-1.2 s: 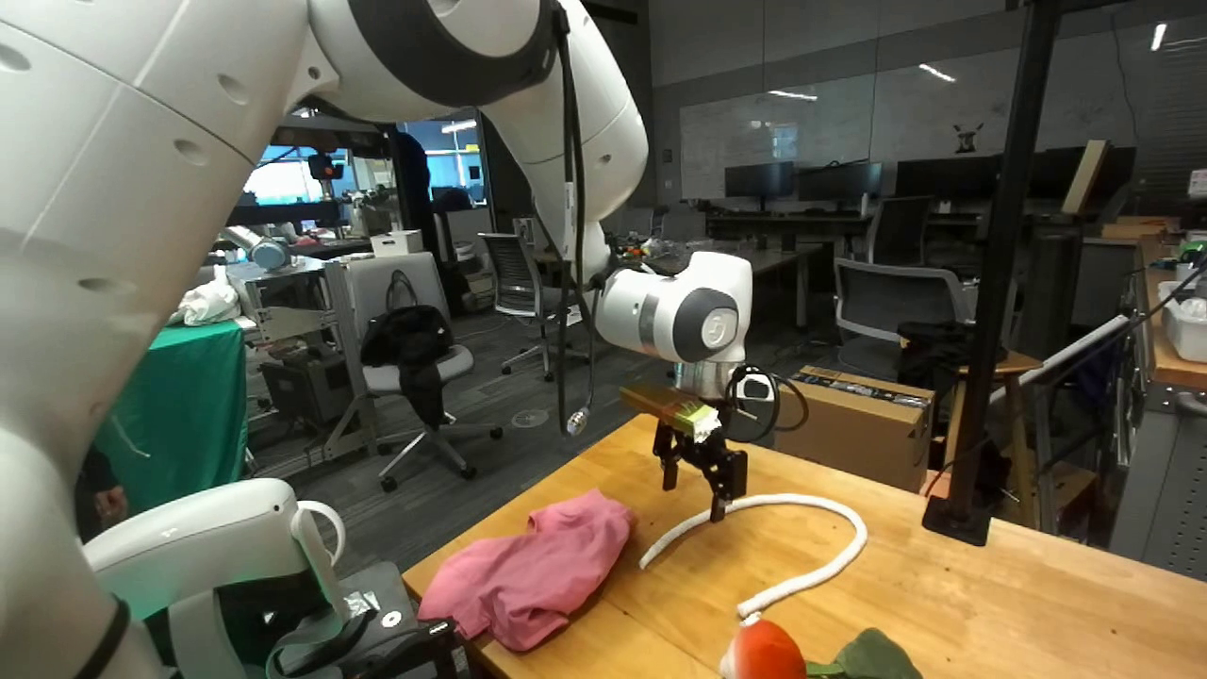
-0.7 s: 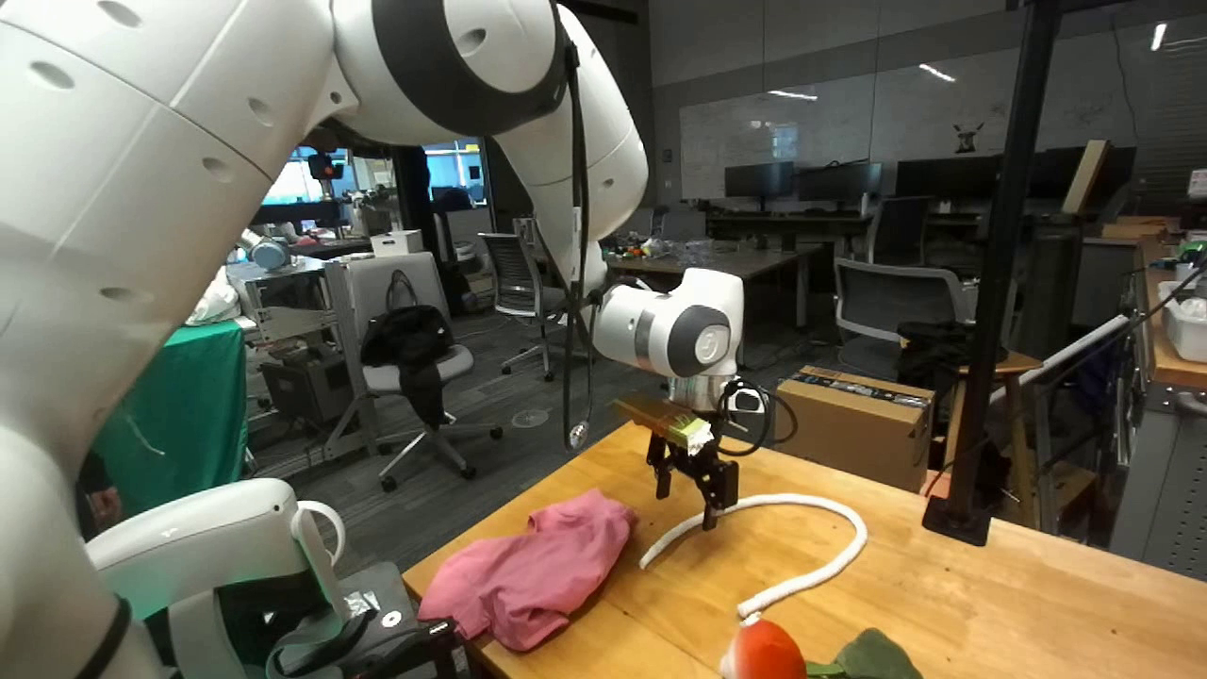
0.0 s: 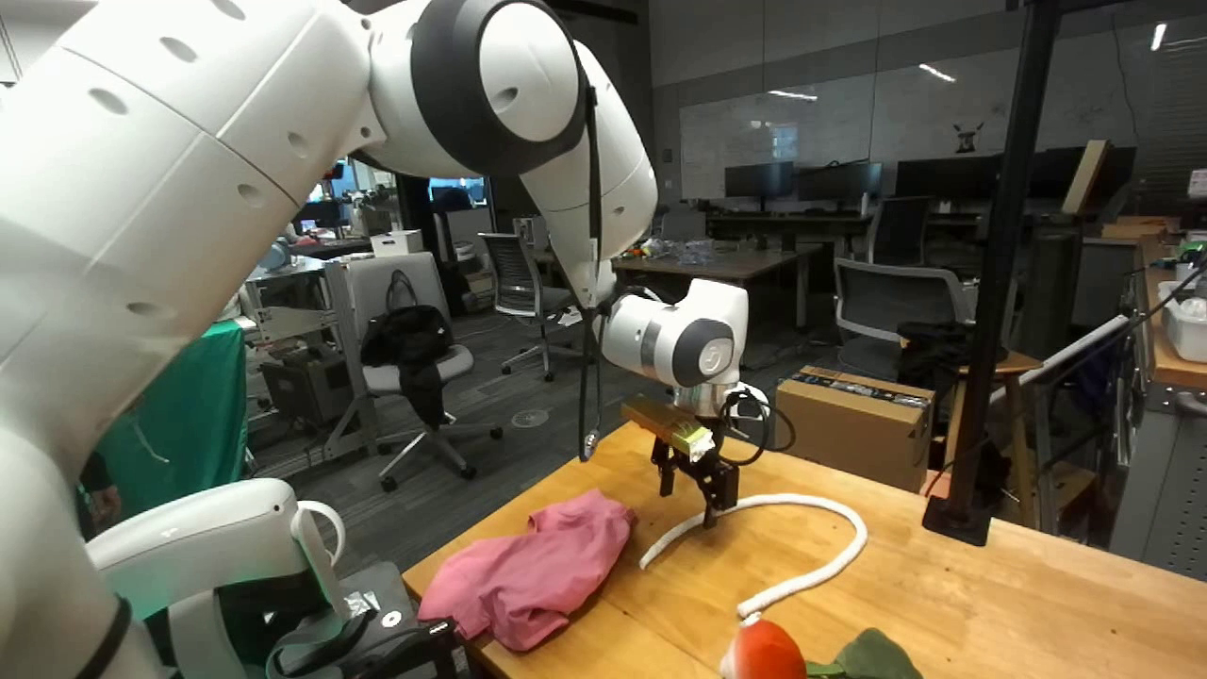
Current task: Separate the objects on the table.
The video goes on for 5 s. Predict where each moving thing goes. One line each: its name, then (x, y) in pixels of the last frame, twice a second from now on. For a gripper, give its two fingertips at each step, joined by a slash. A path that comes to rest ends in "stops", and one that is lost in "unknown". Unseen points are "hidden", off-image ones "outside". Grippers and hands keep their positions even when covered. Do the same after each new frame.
white rope: (775, 545) (775, 545) (775, 545) (775, 545) (775, 545) (778, 547) (790, 541) (819, 528) (826, 525) (835, 532) (839, 539)
gripper: (709, 525)/(668, 495) (706, 541)/(665, 511) (705, 545)/(665, 514) (705, 547)/(666, 516) (699, 544)/(666, 520) (692, 545)/(683, 539) (717, 537)/(715, 536) (764, 488)/(762, 488) (771, 484)/(769, 484) (789, 497)/(778, 495) (792, 492)/(752, 488)

